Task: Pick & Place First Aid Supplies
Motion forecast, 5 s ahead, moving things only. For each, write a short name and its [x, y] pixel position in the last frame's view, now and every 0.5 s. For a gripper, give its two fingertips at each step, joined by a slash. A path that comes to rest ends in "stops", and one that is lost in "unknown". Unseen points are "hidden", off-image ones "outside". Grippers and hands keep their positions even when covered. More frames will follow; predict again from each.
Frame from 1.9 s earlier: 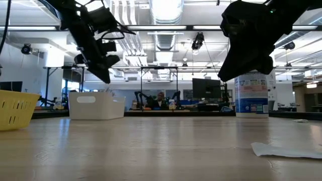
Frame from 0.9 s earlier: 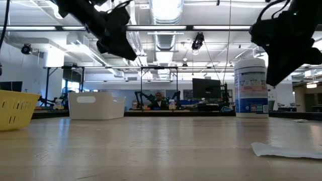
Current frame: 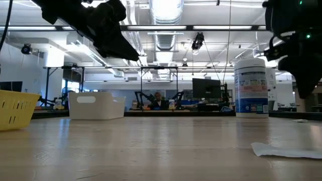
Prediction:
white paper wrapper strip: [300, 121] [300, 121] [300, 121] [300, 120] [300, 119] [294, 114] [263, 97] [223, 75] [183, 39] [156, 11] [148, 18]
robot's left gripper: [136, 58]/[137, 55] [137, 57]/[137, 54] [136, 58]/[137, 55] [136, 58]/[137, 55] [136, 58]/[137, 55] [136, 58]/[137, 55] [135, 60]/[135, 58] [136, 55]/[134, 52] [138, 37]/[135, 33] [137, 25]/[131, 19] [153, 31]/[147, 25]
robot's right gripper: [303, 96]/[306, 94] [309, 108]/[308, 105] [309, 122]/[307, 118] [306, 123]/[304, 120] [304, 123]/[304, 122] [295, 116]/[295, 116] [273, 95]/[273, 95] [227, 68]/[227, 68] [190, 29]/[190, 29] outside [153, 3]/[153, 3]

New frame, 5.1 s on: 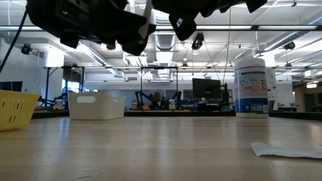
white paper wrapper strip: [146, 19] [146, 21] [138, 27] [106, 55] [27, 65] [3, 78] [4, 81] hidden hidden hidden hidden
robot's left gripper: [152, 29]/[145, 22] [149, 22]/[145, 18] [146, 23]/[146, 23] [108, 54]/[108, 54] [30, 63]/[30, 63] outside outside [12, 60]/[2, 52] [85, 31]/[80, 26] [101, 41]/[98, 38] [113, 43]/[109, 40]
robot's right gripper: [153, 3]/[153, 3] [154, 5]/[154, 5] [154, 4]/[153, 7] [172, 25]/[169, 34] [174, 32]/[171, 38] [174, 33]/[171, 38] [174, 33]/[172, 39] [195, 44]/[193, 52] [254, 48]/[248, 61] [305, 14]/[297, 36] outside

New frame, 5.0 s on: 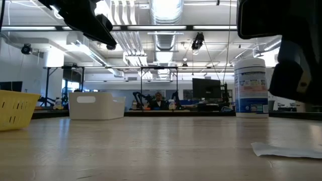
white paper wrapper strip: [289, 151] [288, 150] [279, 146] [235, 137] [203, 130] [188, 127] [184, 126] stops
robot's left gripper: [113, 43]/[109, 40] [115, 45]/[112, 42] [116, 46]/[113, 43] [111, 51]/[107, 47] [137, 74]/[135, 71] [147, 91]/[146, 88] [141, 93]/[140, 90] [122, 75]/[120, 71] [120, 76]/[118, 72] [104, 82]/[102, 78] [102, 81]/[99, 77]
robot's right gripper: outside outside [315, 158]/[314, 158] [242, 142]/[242, 142] [210, 136]/[210, 136] [192, 129]/[192, 128] [184, 100]/[184, 100] [185, 85]/[185, 86] [211, 98]/[205, 96] [203, 95]/[194, 92] [199, 113]/[191, 110]

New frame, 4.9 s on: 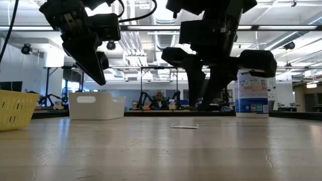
white paper wrapper strip: [184, 126] [190, 126] [195, 118] [196, 85] [186, 54] [162, 26] [154, 16] [148, 15] [146, 20] [138, 31] [127, 41]
robot's left gripper: [102, 81]/[99, 77] [101, 82]/[99, 78] [101, 82]/[99, 78] [102, 82]/[99, 78] [125, 69]/[120, 66] [141, 46]/[137, 43] [147, 20]/[142, 15] [146, 17]/[140, 12] [142, 19]/[142, 18] [142, 33]/[142, 33] [106, 44]/[106, 44]
robot's right gripper: [202, 109]/[193, 106] [206, 126]/[199, 125] [205, 131]/[204, 130] [206, 96]/[205, 96] [194, 50]/[194, 50] [169, 21]/[169, 21] [161, 11]/[161, 11] [156, 9]/[156, 9] [155, 16]/[154, 16] [156, 36]/[155, 39] [159, 50]/[159, 51]

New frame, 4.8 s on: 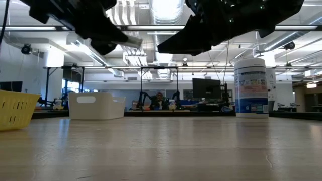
robot's left gripper: [127, 39]/[127, 39] [59, 42]/[59, 42] outside outside outside [21, 42]/[4, 33] [67, 4]/outside [64, 18]/[54, 12] [56, 14]/[46, 9] [56, 17]/[46, 11] [53, 12]/[49, 9]
robot's right gripper: [158, 49]/[159, 51] [159, 50]/[159, 51] [159, 50]/[159, 51] [158, 49]/[159, 51] [160, 46]/[160, 49] [166, 24]/[165, 27] [191, 7]/[190, 10] [198, 9]/[198, 12] [211, 21]/[210, 23] [233, 27]/[232, 29] [247, 24]/[246, 26]

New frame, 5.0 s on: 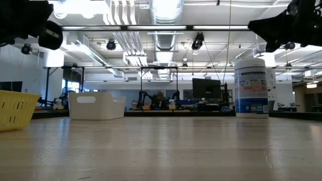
robot's left gripper: [53, 12]/[49, 9] [59, 17]/[59, 17] [63, 31]/[63, 31] [70, 38]/[69, 38] [74, 42]/[74, 42] stops
robot's right gripper: [247, 24]/[246, 26] [253, 28]/[252, 30] [253, 43]/[251, 44] [252, 46]/[251, 48] stops

